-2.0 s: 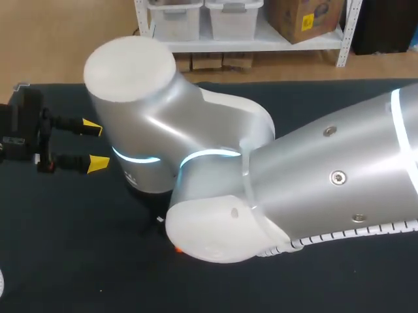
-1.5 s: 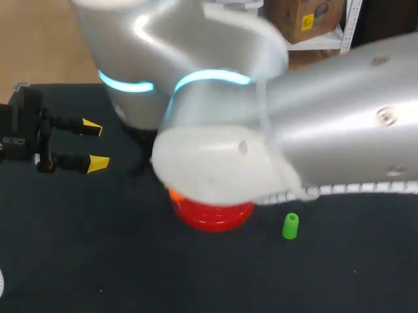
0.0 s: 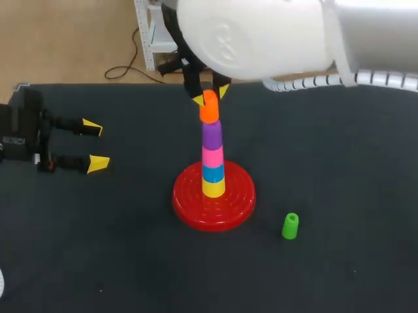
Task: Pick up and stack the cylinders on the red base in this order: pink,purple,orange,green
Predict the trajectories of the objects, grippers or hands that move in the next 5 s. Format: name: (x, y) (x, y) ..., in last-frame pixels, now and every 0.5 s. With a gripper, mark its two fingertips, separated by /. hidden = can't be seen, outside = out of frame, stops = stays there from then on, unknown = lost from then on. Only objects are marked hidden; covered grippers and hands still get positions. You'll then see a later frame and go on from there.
orange cylinder: (209, 106) (207, 109) (208, 109) (211, 113) stops
robot's right gripper: (204, 108)/(217, 102) (201, 109)/(214, 104) (202, 109)/(216, 104) (204, 113)/(217, 108) (208, 117)/(222, 112) (197, 114)/(220, 105) (210, 125)/(254, 104) (239, 172)/(278, 149) (268, 213)/(304, 189) (274, 229)/(307, 206) (270, 229)/(303, 208)

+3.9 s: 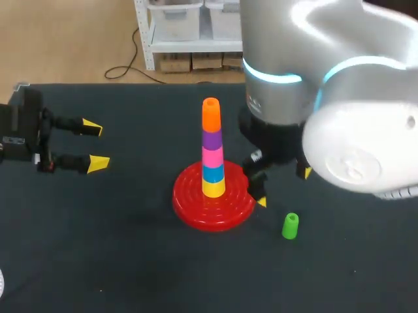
green cylinder: (291, 226) (291, 226) (291, 226) (291, 226) (291, 226) (291, 226) (291, 226) (291, 226) (286, 201) (272, 144) (242, 93)
robot's right gripper: (263, 206)/(300, 182) (275, 231)/(308, 207) (270, 228)/(303, 206) (277, 228)/(300, 213) (281, 228)/(296, 218) (282, 225)/(296, 216) (285, 227)/(298, 219) (287, 227)/(296, 221) (284, 213)/(293, 208) (272, 144)/(282, 138) (235, 81)/(247, 76)

